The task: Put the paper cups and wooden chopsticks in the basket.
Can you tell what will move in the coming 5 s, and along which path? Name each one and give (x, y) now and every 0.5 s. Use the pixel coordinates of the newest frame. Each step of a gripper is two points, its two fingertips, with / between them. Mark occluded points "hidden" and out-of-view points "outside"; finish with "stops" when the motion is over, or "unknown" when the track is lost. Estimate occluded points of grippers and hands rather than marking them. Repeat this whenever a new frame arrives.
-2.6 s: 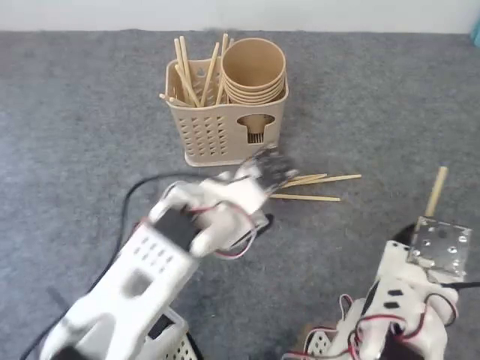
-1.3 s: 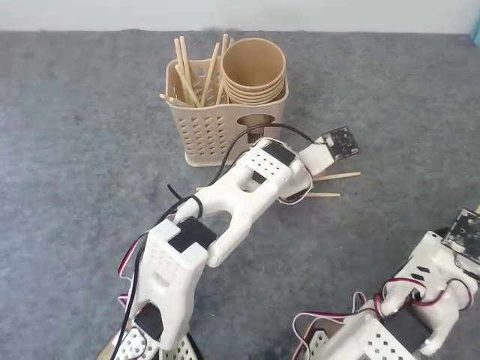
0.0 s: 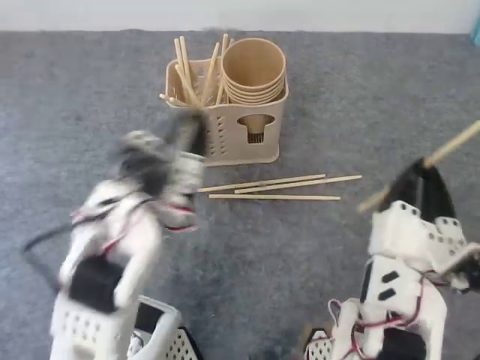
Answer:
wooden chopstick: (423, 164) (362, 127) (324, 97) (295, 60) (267, 24) (242, 30) (222, 56) (211, 74) stops
wooden chopstick: (193, 109) (132, 72) (149, 36) (163, 69) (176, 103) (179, 110) stops
left gripper: (191, 110)/(198, 110) (114, 48)/(122, 46) (121, 0)/(129, 0) (66, 59)/(83, 49) (11, 119)/(37, 97) (30, 143)/(62, 122) (72, 152)/(102, 134) (98, 156)/(127, 141) stops
right gripper: (421, 158)/(431, 162) (360, 119)/(370, 123) (323, 88)/(333, 94) (296, 48)/(306, 51) (269, 8)/(278, 9) (261, 29)/(276, 24) (265, 68)/(287, 57) (283, 132)/(308, 116) (309, 194)/(331, 176) (313, 195)/(331, 176) (313, 194)/(330, 177)

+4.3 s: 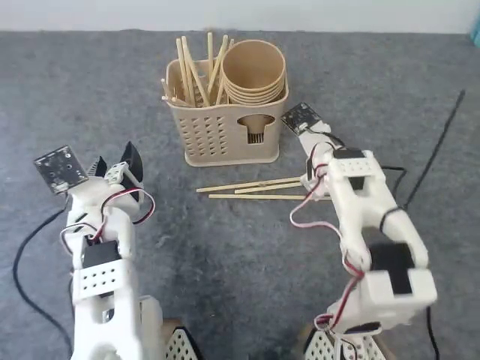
wooden chopstick: (179, 110) (179, 108) (179, 107) (179, 109) (179, 110) (179, 110) (179, 110) (176, 99) (178, 107) (183, 114) (185, 115)
wooden chopstick: (298, 184) (298, 184) (298, 187) (297, 198) (298, 208) (302, 213) (306, 218) (307, 220) (307, 220) (320, 222) (341, 221)
wooden chopstick: (275, 197) (275, 197) (275, 199) (275, 207) (276, 213) (276, 215) (276, 216) (276, 217) (277, 217) stops
left gripper: (101, 156)/(130, 141) (101, 156)/(130, 141) (101, 155)/(131, 142) (101, 155)/(131, 142) (108, 158)/(138, 146) (148, 174)/(178, 166) (188, 190)/(218, 186) (212, 196)/(241, 192) (213, 198)/(243, 195) (233, 208)/(259, 227) (246, 208)/(265, 233)
right gripper: (313, 195)/(331, 176) (313, 194)/(331, 177) (314, 196)/(329, 180) (315, 207)/(325, 196) (317, 218)/(322, 212) (323, 230)/(329, 225) (329, 243)/(335, 238) (331, 247)/(337, 243) (331, 247)/(337, 243) (339, 245)/(345, 241) (354, 243)/(360, 239)

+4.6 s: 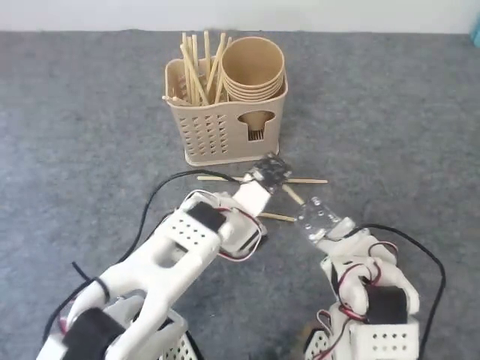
wooden chopstick: (323, 222) (346, 221) (368, 220) (391, 219) (416, 219) (450, 227) hidden (451, 214) (447, 204) (443, 193) (401, 158)
wooden chopstick: (279, 217) (281, 217) (283, 216) (285, 216) (286, 215) hidden hidden (210, 94) (198, 70) (183, 41) (191, 67)
left gripper: (239, 210)/(263, 235) (248, 207)/(266, 232) (257, 204)/(268, 229) (266, 201)/(271, 227) (273, 208)/(276, 218) (276, 209)/(278, 215) (289, 204)/(291, 210) (222, 105)/(230, 106) (195, 50)/(204, 50) (178, 7)/(187, 7) (138, 55)/(167, 55)
right gripper: (341, 245)/(347, 240) (357, 243)/(364, 239) (374, 241)/(380, 238) (390, 238)/(397, 237) (414, 236)/(421, 235) (444, 243)/(452, 243) (451, 250)/(459, 254) (442, 222)/(451, 228) (432, 213)/(441, 219) (421, 209)/(430, 214) (384, 176)/(393, 180)

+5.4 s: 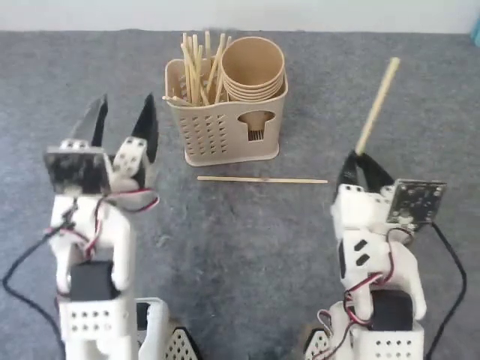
wooden chopstick: (367, 130) (298, 85) (228, 39) (207, 45) (206, 73) (207, 80) stops
left gripper: (106, 94)/(151, 93) (105, 125)/(143, 115) (104, 155)/(135, 138) (105, 155)/(136, 138) (106, 156)/(137, 140) (113, 157)/(144, 142) (120, 157)/(153, 145) (127, 157)/(161, 148) stops
right gripper: (354, 151)/(363, 153) (289, 96)/(298, 96) (223, 40)/(233, 39) (195, 35)/(211, 29) (208, 67)/(232, 58) (238, 108)/(263, 97) (270, 148)/(295, 136) (301, 189)/(327, 175) (304, 192)/(324, 178) (306, 196)/(322, 180) (307, 194)/(319, 182)

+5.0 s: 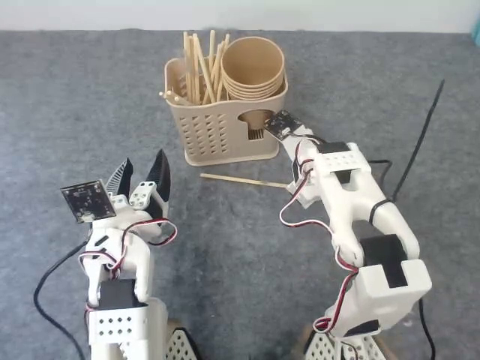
wooden chopstick: (265, 183) (267, 181) (262, 199) (257, 221) (251, 244) hidden hidden hidden hidden (217, 38) (219, 75)
left gripper: (127, 157)/(162, 148) (128, 157)/(162, 148) (126, 158)/(160, 149) (124, 158)/(158, 149) (122, 158)/(156, 149) (122, 167)/(149, 160) (123, 177)/(142, 174) (124, 187)/(135, 188) (132, 186)/(141, 186) (140, 185)/(147, 184) (142, 184)/(149, 184)
right gripper: (307, 194)/(319, 182) (309, 191)/(315, 184) (294, 207)/(298, 201) (275, 228)/(279, 221) (256, 249)/(259, 242) (242, 251)/(246, 244) (230, 247)/(234, 241) (218, 244)/(222, 238) (215, 133)/(221, 130) (211, 22)/(219, 22) (205, 0)/(228, 0)

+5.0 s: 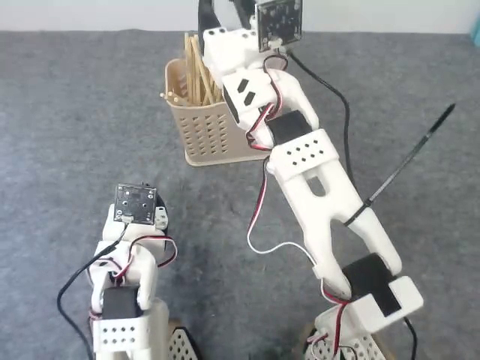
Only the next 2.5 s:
wooden chopstick: (219, 75) (222, 106) (223, 112) stops
left gripper: (142, 184)/(149, 184) (142, 184)/(149, 184) (156, 197)/(163, 198) (170, 212)/(176, 215) (170, 225)/(177, 227) (170, 227)/(177, 229)
right gripper: (205, 0)/(228, 0) (247, 31)/(257, 31) (307, 116)/(315, 116) (359, 203)/(367, 203) (362, 241)/(370, 242) (364, 249)/(371, 250)

